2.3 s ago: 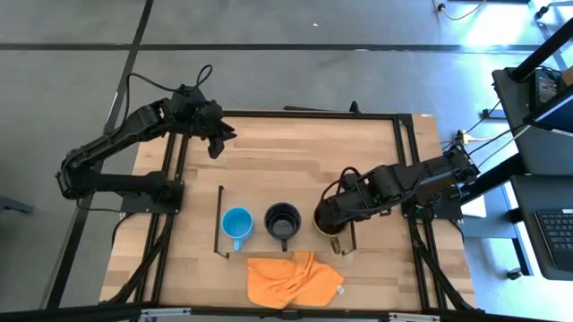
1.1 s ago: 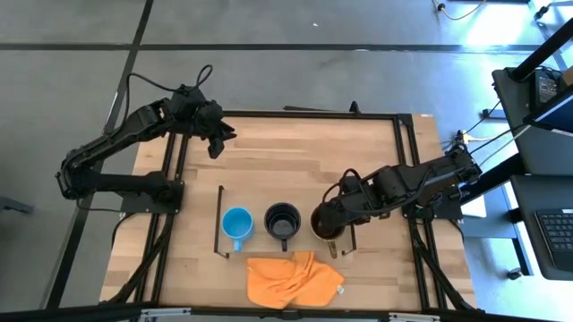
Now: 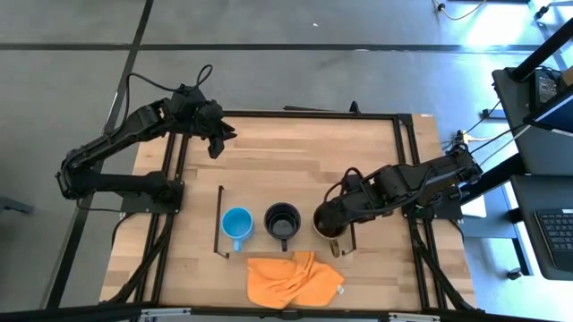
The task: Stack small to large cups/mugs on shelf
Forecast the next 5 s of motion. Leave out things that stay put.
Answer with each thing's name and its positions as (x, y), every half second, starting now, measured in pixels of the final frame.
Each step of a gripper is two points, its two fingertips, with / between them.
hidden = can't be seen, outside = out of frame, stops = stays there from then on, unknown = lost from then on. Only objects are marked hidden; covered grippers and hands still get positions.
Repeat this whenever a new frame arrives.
robot's left gripper: (235, 130)/(237, 135) (235, 131)/(237, 135) (238, 132)/(239, 136) (240, 136)/(242, 140) (227, 156)/(223, 161) (212, 181)/(207, 187) (159, 157)/(154, 164) (164, 140)/(163, 147) (173, 143)/(172, 149) (186, 160)/(183, 167) (163, 157)/(159, 164)
robot's right gripper: (342, 220)/(351, 218) (342, 206)/(351, 205) (332, 171)/(339, 168) (329, 171)/(335, 166) (299, 204)/(298, 192) (309, 216)/(304, 204) (374, 183)/(368, 174) (379, 163)/(376, 154) (381, 164)/(378, 155) stops

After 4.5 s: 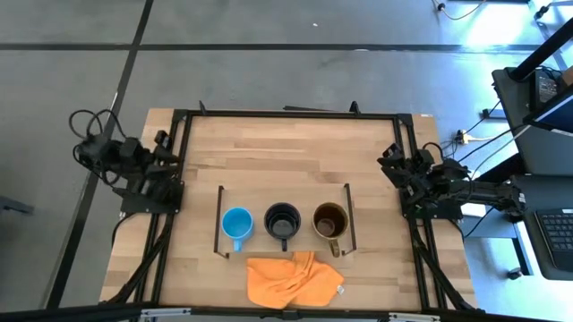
robot's left gripper: (186, 160)/(183, 167) (163, 157)/(159, 164) (183, 162)/(180, 168) (207, 156)/(205, 162) (199, 144)/(198, 150) (207, 150)/(206, 155) (211, 150)/(211, 155) (225, 158)/(225, 163) stops
robot's right gripper: (381, 168)/(378, 160) (382, 168)/(378, 160) (382, 168)/(377, 160) (381, 168)/(376, 161) (384, 168)/(379, 160) (386, 168)/(382, 159) (381, 166)/(379, 157) (363, 174)/(363, 166) (358, 179)/(358, 171) stops

